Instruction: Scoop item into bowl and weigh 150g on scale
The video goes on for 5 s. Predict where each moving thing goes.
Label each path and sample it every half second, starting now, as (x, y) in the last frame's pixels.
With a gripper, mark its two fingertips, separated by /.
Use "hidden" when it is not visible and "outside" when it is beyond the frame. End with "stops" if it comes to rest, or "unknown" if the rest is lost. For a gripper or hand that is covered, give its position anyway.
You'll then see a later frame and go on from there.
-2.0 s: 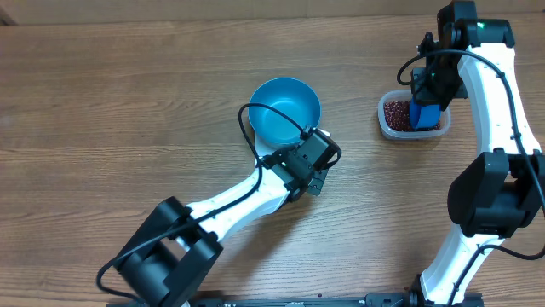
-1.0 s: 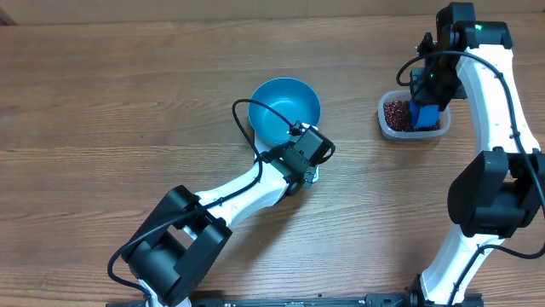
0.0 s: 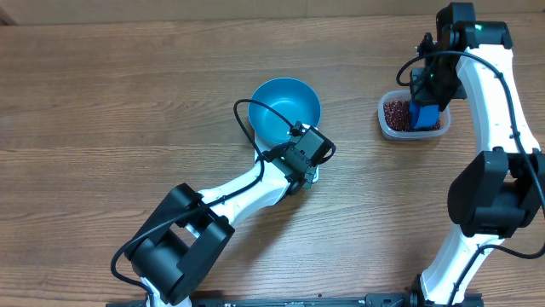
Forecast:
blue bowl: (284, 111) (284, 111) (284, 111) (284, 111) (284, 111) (284, 111) (284, 111) (284, 110) (283, 106) (282, 102) (286, 100)
robot's left gripper: (293, 163)/(293, 163) (293, 163)/(293, 163) (297, 140)/(297, 140) (290, 132)/(290, 132) (270, 61)/(270, 61) (293, 155)/(293, 155) (309, 168)/(309, 168) (297, 154)/(298, 154) (295, 152)/(295, 152) (294, 162)/(295, 162) (291, 167)/(291, 167)

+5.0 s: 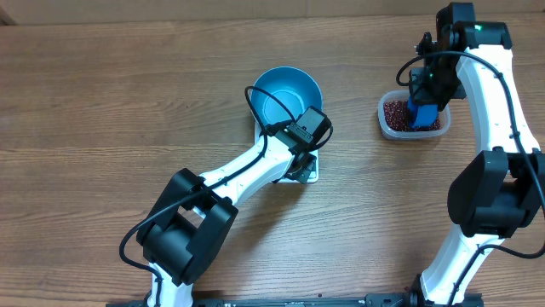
blue bowl: (286, 100) (283, 102) (282, 103) (280, 103) (279, 103) (279, 102) (280, 101) (282, 100) (283, 100) (281, 99) (275, 101)
robot's left gripper: (291, 167)/(291, 167) (293, 165)/(293, 165) (293, 165)/(293, 165) (302, 145)/(302, 145) (300, 165)/(300, 165) (289, 162)/(289, 162) (292, 163)/(292, 163) (292, 164)/(292, 164) (292, 167)/(292, 168) (292, 166)/(292, 166) (311, 112)/(312, 112)

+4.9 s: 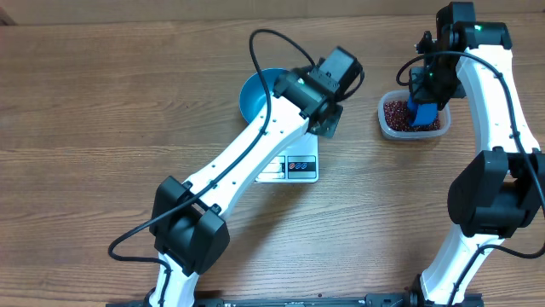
robot's left gripper: (312, 119)/(313, 119) (290, 125)/(290, 125) (296, 170)/(296, 170) (297, 166)/(297, 166) (293, 160)/(293, 160) (291, 162)/(291, 162) (293, 164)/(293, 164) (293, 165)/(293, 165) (292, 166)/(292, 166) (306, 143)/(306, 143) (291, 48)/(291, 48)

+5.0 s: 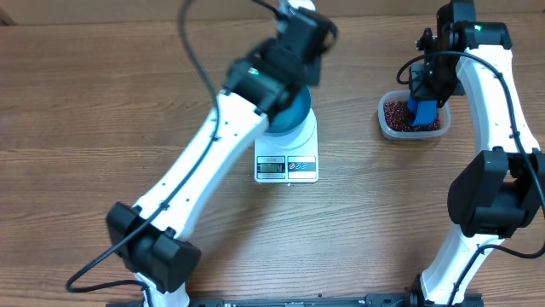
blue bowl: (275, 101) (275, 101) (276, 103) (279, 108) (281, 110) (283, 110) stops
robot's left gripper: (291, 48)/(291, 48) (275, 63)/(275, 63) (288, 123)/(288, 123) (300, 131)/(300, 131) (310, 122)/(310, 122) (313, 117)/(313, 117) (319, 113)/(319, 113) (316, 98)/(316, 98) (268, 64)/(268, 64) (251, 129)/(251, 130) (257, 162)/(292, 171)

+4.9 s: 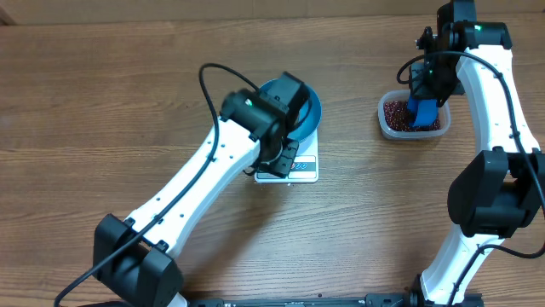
blue scoop: (423, 108) (423, 108) (424, 109) (425, 110) (427, 111) (435, 103) (439, 99) (430, 111) (419, 116) stops
robot's left gripper: (262, 161)/(285, 168) (257, 156)/(293, 164) stops
robot's right gripper: (420, 94)/(421, 94) (421, 94)/(421, 94) (420, 93)/(421, 93) (422, 97)/(427, 97) (424, 99)/(425, 99) (437, 82)/(437, 82) (437, 84)/(437, 84) (419, 105)/(419, 105) (404, 109)/(404, 109) (408, 107)/(408, 107) (417, 106)/(417, 106)

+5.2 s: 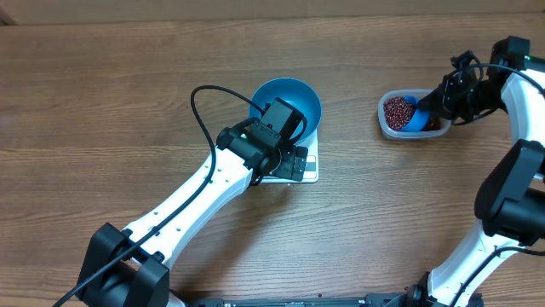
blue scoop: (419, 113) (422, 113) (426, 112) (429, 111) (432, 99) (435, 82) (419, 64) (376, 38) (318, 67) (305, 70) (293, 73)
robot's right gripper: (419, 106)/(419, 106) (421, 105)/(421, 105) (429, 109)/(429, 109) (445, 107)/(445, 107) (450, 100)/(450, 100) (458, 83)/(458, 83) (441, 75)/(441, 75) (395, 35)/(395, 35) (330, 59)/(330, 59) (309, 73)/(309, 73) (300, 68)/(300, 68)

